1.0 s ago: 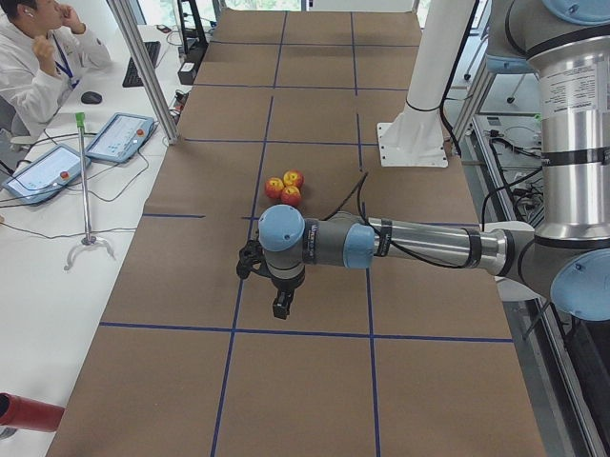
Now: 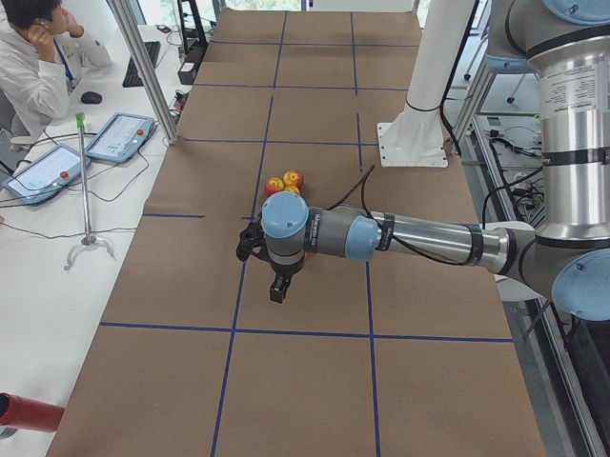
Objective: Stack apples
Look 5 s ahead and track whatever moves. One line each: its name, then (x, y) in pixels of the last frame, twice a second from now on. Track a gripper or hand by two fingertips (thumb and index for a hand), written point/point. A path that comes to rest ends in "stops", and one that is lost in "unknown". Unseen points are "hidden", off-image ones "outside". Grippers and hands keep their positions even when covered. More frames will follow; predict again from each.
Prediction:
red-yellow apple: (299, 249) (299, 249) (299, 249) (299, 249) (299, 249) (299, 249) (298, 240) (295, 204) (292, 170) (291, 171) (289, 174)
robot gripper: (275, 302)/(281, 292) (275, 273)/(280, 261) (279, 261)/(284, 248) (286, 259)/(290, 247) (293, 257)/(296, 245) (294, 257)/(297, 245) (294, 249)/(297, 237) (291, 213)/(293, 202) (289, 178)/(290, 168) stops
hand on the left: (34, 30)/(41, 28) (34, 30)/(41, 28) (35, 30)/(42, 28) (37, 32)/(43, 29) (39, 33)/(44, 30) (42, 35)/(47, 31) (44, 37)/(51, 32) (43, 38)/(52, 33) (43, 39)/(52, 33) (40, 40)/(50, 32) (42, 43)/(46, 37)

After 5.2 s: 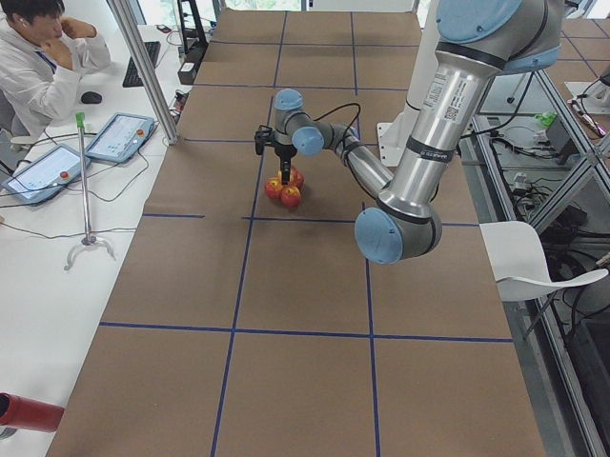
robot gripper: (285, 184)/(286, 172) (281, 181)/(282, 170) (277, 179)/(279, 168) (275, 206)/(278, 194) (275, 258)/(280, 247) (276, 311)/(281, 299) (277, 339)/(283, 328) (278, 344)/(283, 333) (278, 348)/(284, 337) (279, 344)/(283, 333) (279, 340)/(282, 329)
hand on the left: (47, 47)/(43, 43) (53, 42)/(55, 41) (60, 38)/(68, 39) (63, 36)/(73, 37) (62, 35)/(73, 36) (61, 34)/(73, 35) (61, 34)/(72, 34) (61, 35)/(70, 33) (61, 36)/(69, 32) (60, 36)/(69, 30) (59, 35)/(69, 27)
hand on the right: (66, 28)/(61, 20) (68, 31)/(64, 25) (70, 35)/(67, 30) (72, 38)/(68, 33) (72, 40)/(66, 35) (72, 41)/(65, 36) (72, 41)/(63, 36) (71, 39)/(62, 33) stops

